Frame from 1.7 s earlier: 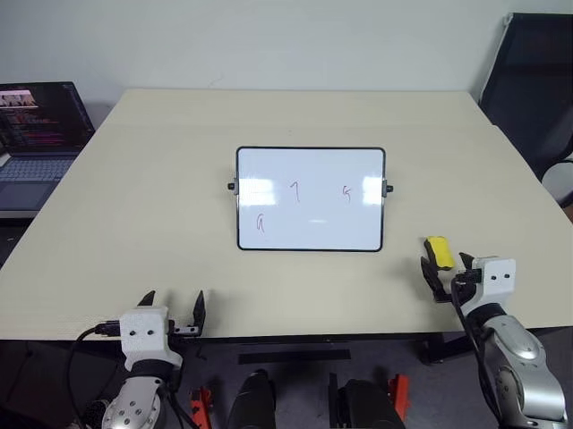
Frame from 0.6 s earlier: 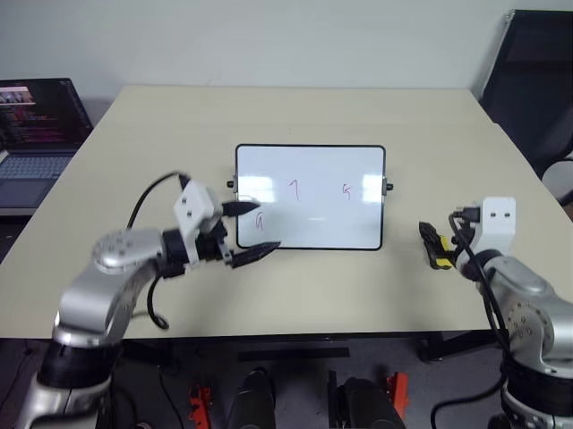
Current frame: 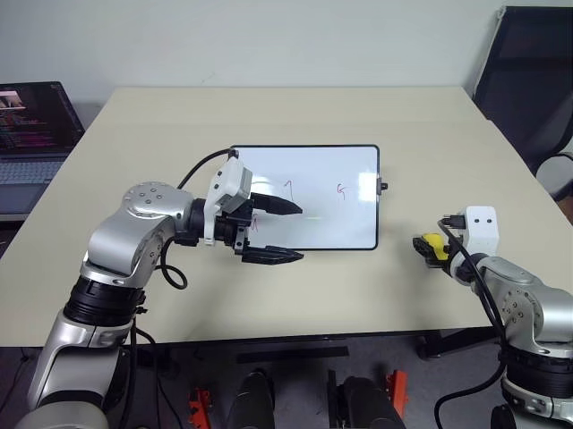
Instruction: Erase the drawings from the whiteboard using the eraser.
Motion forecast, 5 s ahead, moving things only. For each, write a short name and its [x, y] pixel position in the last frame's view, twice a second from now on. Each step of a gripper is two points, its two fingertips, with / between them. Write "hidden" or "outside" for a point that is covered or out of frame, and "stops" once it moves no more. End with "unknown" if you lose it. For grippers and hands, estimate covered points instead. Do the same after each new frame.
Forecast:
yellow and black eraser: [433, 250] [435, 250] [424, 242] [393, 223] [363, 203] [351, 198] [354, 190] [353, 191] [336, 210] [307, 208] [287, 185]
left gripper: [303, 211]/[304, 256] [299, 210]/[301, 254] [292, 210]/[297, 253] [282, 210]/[291, 249] [273, 210]/[285, 246] [269, 211]/[283, 247] [268, 216]/[283, 252] [253, 216]/[270, 250] [221, 214]/[244, 242] [202, 214]/[231, 238] [203, 214]/[233, 238]
right gripper: [414, 239]/[450, 233] [420, 238]/[446, 234] [412, 232]/[431, 228] [382, 218]/[400, 210] [352, 204]/[368, 193] [340, 201]/[355, 188] [344, 193]/[358, 180] [343, 194]/[358, 181] [325, 214]/[339, 200] [296, 212]/[309, 198] [278, 191]/[288, 176]

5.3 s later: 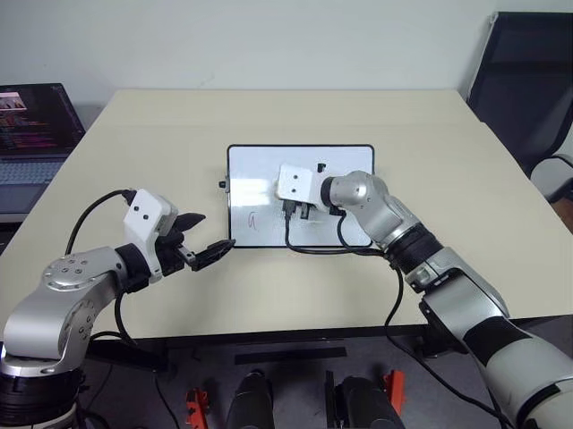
yellow and black eraser: [290, 189] [297, 171] [299, 187] [284, 198] [269, 209] [254, 215] [251, 211] [299, 216] [355, 204] [392, 227] [416, 235]
left gripper: [206, 216]/[235, 240] [207, 214]/[236, 240] [206, 217]/[235, 240] [194, 231]/[223, 253] [182, 244]/[211, 266] [177, 251]/[206, 273] [183, 248]/[210, 272] [207, 236]/[231, 266] [238, 224]/[258, 260] [300, 220]/[310, 259] [344, 220]/[346, 259]
right gripper: [282, 197]/[289, 180] [289, 179]/[296, 162] [294, 193]/[295, 174] [278, 204]/[280, 186] [262, 215]/[264, 197] [247, 220]/[248, 202] [246, 219]/[244, 201] [290, 221]/[296, 208] [340, 205]/[360, 196] [378, 223]/[398, 217] [405, 226]/[424, 222]

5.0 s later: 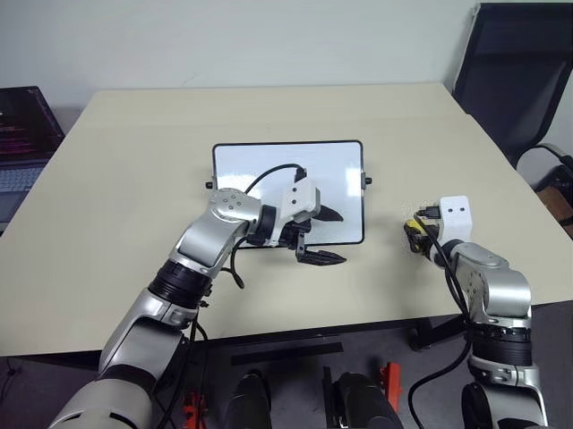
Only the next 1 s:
left gripper: [344, 220]/[346, 259] [314, 213]/[326, 249] [178, 233]/[221, 238]
right gripper: [405, 226]/[424, 222] [401, 205]/[440, 198] [422, 240]/[462, 239]

